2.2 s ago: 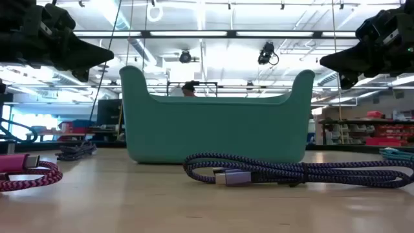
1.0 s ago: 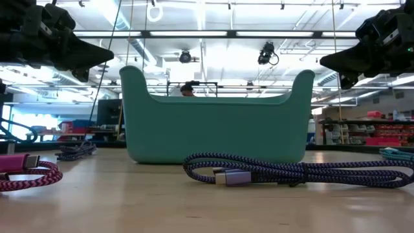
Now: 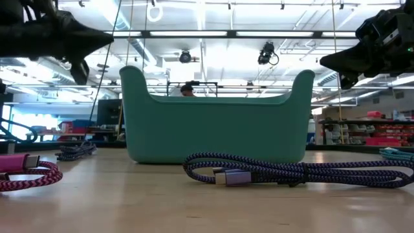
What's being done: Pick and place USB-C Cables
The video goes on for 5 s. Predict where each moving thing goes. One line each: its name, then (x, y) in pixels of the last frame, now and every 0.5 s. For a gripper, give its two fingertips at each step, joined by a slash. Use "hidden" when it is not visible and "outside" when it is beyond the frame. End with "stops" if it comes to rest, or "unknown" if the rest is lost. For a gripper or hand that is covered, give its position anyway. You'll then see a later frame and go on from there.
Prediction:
robot's left gripper: (114, 39)/(113, 36) (111, 20)/(110, 17) (104, 6)/outside (105, 9)/outside (106, 10)/outside (106, 10)/outside stops
robot's right gripper: (320, 63)/(319, 64) (333, 1)/(331, 4) outside outside (347, 42)/(351, 47) (320, 35)/(323, 42) (337, 40)/(342, 47) (387, 60)/(395, 63) outside outside outside

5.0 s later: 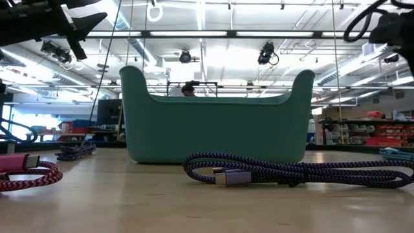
teal braided USB-C cable: (401, 155) (401, 155) (403, 155) (399, 154) (395, 118) (317, 41) (257, 6) (232, 31) (213, 70) hidden hidden
robot's right gripper: outside outside (413, 164)/outside outside outside (326, 24)/(328, 24) outside (226, 31)/(226, 33) (243, 73)/(242, 74) (242, 115)/(242, 115) (236, 138)/(236, 138)

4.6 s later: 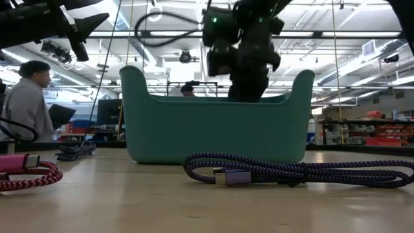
green plastic bin: (217, 124) (210, 117) (203, 109) (206, 119) (208, 124) stops
robot's left gripper: (110, 14)/outside (110, 14)/outside (110, 14)/outside (110, 14)/outside (111, 19)/(106, 4) outside (98, 41)/(99, 33) (55, 79)/(67, 81) (46, 79)/(65, 80) (42, 36)/(46, 15) outside
robot's right gripper: (241, 124)/(241, 124) (236, 138)/(235, 138) (242, 137)/(241, 138) (240, 126)/(238, 127) (215, 24)/(214, 33) outside outside outside outside outside outside

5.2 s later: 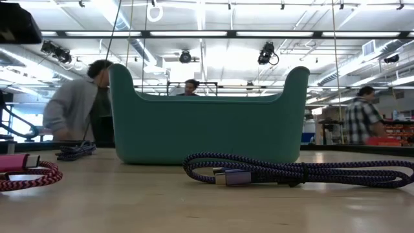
pink braided USB-C cable: (23, 173) (23, 173) (23, 173) (25, 172) (29, 169) (52, 92) (107, 24) (142, 5) (175, 13) (203, 65) (217, 101)
robot's left gripper: outside outside outside outside outside outside outside outside (180, 12)/(180, 11) (209, 70)/(209, 70) (211, 108)/(211, 108)

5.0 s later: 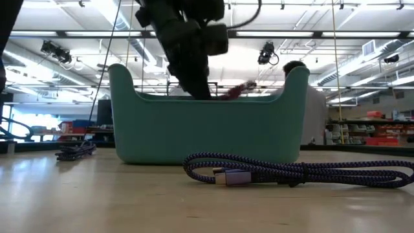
robot's left gripper: (211, 108)/(211, 108) (209, 137)/(209, 137) (209, 136)/(209, 135) (209, 135)/(209, 135) (201, 138)/(201, 138) (199, 139)/(199, 139) (199, 139)/(199, 139) (200, 139)/(199, 139) (205, 137)/(204, 137) (219, 81)/(220, 79) (196, 50)/(198, 50)

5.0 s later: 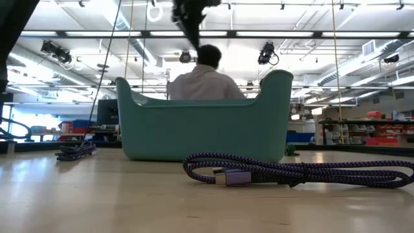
robot's left gripper: (196, 50)/(198, 50) (162, 43)/(165, 42) (143, 2)/outside outside stops

